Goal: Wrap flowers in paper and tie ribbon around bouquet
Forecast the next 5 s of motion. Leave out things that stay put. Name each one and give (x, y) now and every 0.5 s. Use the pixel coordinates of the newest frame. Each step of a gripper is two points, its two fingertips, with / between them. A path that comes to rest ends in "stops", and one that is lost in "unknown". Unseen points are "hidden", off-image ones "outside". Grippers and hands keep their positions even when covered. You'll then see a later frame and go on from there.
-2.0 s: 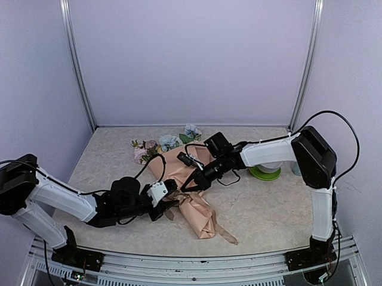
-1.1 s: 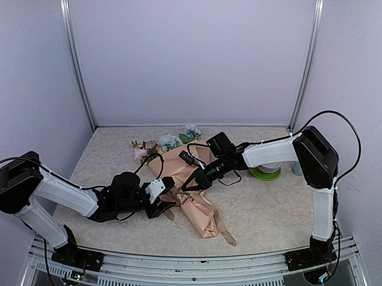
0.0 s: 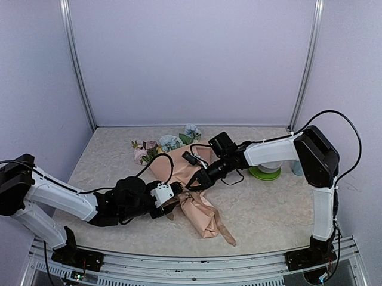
robot's left gripper: (171, 186)/(178, 201) (176, 180)/(183, 193) (177, 180)/(185, 192) (176, 180)/(185, 192) (177, 180)/(185, 192) (177, 180)/(186, 193) (177, 181)/(186, 193) (173, 181)/(182, 194) (169, 183)/(178, 196) (175, 192)/(178, 198) (175, 195)/(178, 201)
robot's right gripper: (186, 189)/(188, 188) (190, 191)/(191, 190) (194, 192)/(196, 190) (194, 176)/(195, 175) (193, 191)/(193, 190) (187, 191)/(188, 190) (186, 193)/(186, 192) (187, 193)/(187, 192) (186, 188)/(186, 188) (185, 192)/(185, 191) (184, 195)/(184, 194)

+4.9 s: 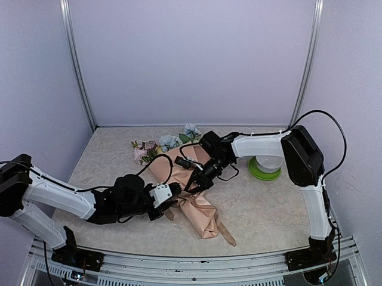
robot's left gripper: (174, 194)/(177, 202) (177, 199)/(178, 201) (177, 200)/(177, 200) (178, 194)/(178, 194) (178, 193)/(178, 193) (161, 181)/(168, 192) (172, 185)/(177, 193) (175, 186)/(176, 189) (174, 187)/(174, 187) (174, 188)/(174, 188) (172, 190)/(172, 190)

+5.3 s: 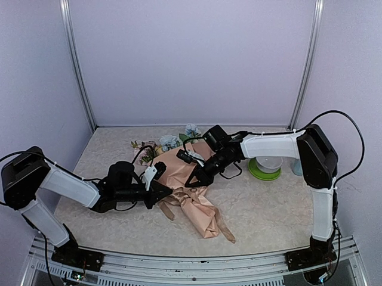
robot's left gripper: (171, 191)/(171, 191) (171, 191)/(171, 191) (171, 191)/(171, 191) (172, 192)/(172, 192) (172, 192)/(172, 192) (172, 192)/(172, 192) (173, 192)/(173, 192) (173, 192)/(173, 192) (173, 192)/(173, 192) (171, 193)/(171, 193) (175, 200)/(175, 200)
robot's right gripper: (186, 186)/(187, 186) (187, 189)/(187, 188) (189, 192)/(189, 191) (185, 194)/(185, 193) (185, 200)/(184, 196) (186, 202)/(186, 197) (185, 194)/(185, 194) (185, 186)/(186, 185) (186, 180)/(186, 180) stops

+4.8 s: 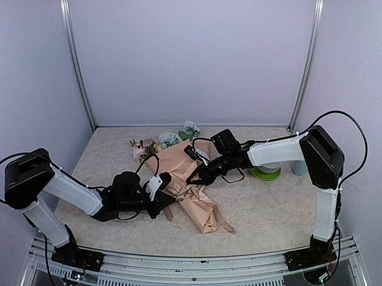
robot's left gripper: (174, 200)/(174, 200) (174, 199)/(174, 199) (174, 198)/(175, 198) (161, 191)/(169, 200) (175, 177)/(181, 183) (181, 184)/(185, 191) (183, 186)/(184, 187) (182, 185)/(184, 188) (181, 187)/(181, 188) (179, 185)/(182, 189) (176, 176)/(182, 183)
robot's right gripper: (188, 181)/(188, 181) (187, 180)/(189, 179) (193, 177)/(195, 175) (199, 191)/(203, 188) (195, 191)/(198, 189) (195, 196)/(197, 194) (194, 198)/(195, 198) (191, 195)/(191, 195) (193, 193)/(196, 190) (193, 198)/(197, 195) (194, 199)/(195, 199)

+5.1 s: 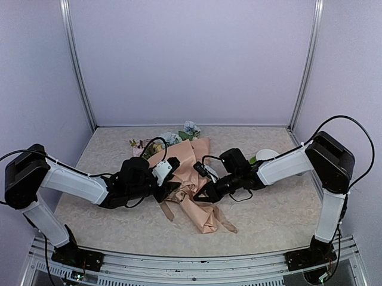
robot's left gripper: (174, 177)/(180, 184) (176, 181)/(182, 188) (177, 177)/(182, 186) (182, 190)/(184, 192) (181, 183)/(181, 183) (185, 188)/(185, 188) (185, 190)/(189, 196) (185, 185)/(189, 190) (185, 190)/(185, 190) stops
robot's right gripper: (194, 199)/(194, 199) (193, 195)/(194, 194) (189, 196)/(192, 191) (190, 197)/(193, 193) (190, 197)/(194, 193) (191, 193)/(191, 193) (190, 195)/(190, 195) (186, 198)/(186, 198) (188, 196)/(190, 192) (185, 180)/(189, 175) (188, 187)/(188, 187)

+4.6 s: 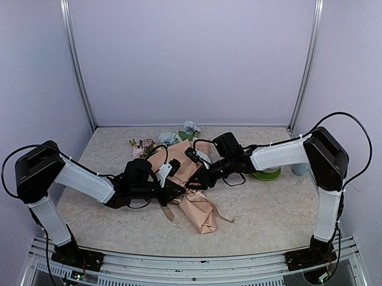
robot's left gripper: (184, 190)/(185, 191) (184, 190)/(184, 191) (185, 190)/(186, 191) (184, 190)/(185, 191) (184, 191)/(185, 192) (184, 191)/(185, 192) (182, 188)/(187, 192) (174, 180)/(180, 188) (178, 195)/(180, 200) (182, 193)/(185, 198) (184, 194)/(187, 198)
robot's right gripper: (186, 186)/(190, 181) (187, 187)/(188, 187) (187, 193)/(188, 191) (191, 176)/(192, 171) (188, 176)/(189, 174) (186, 187)/(186, 186) stops

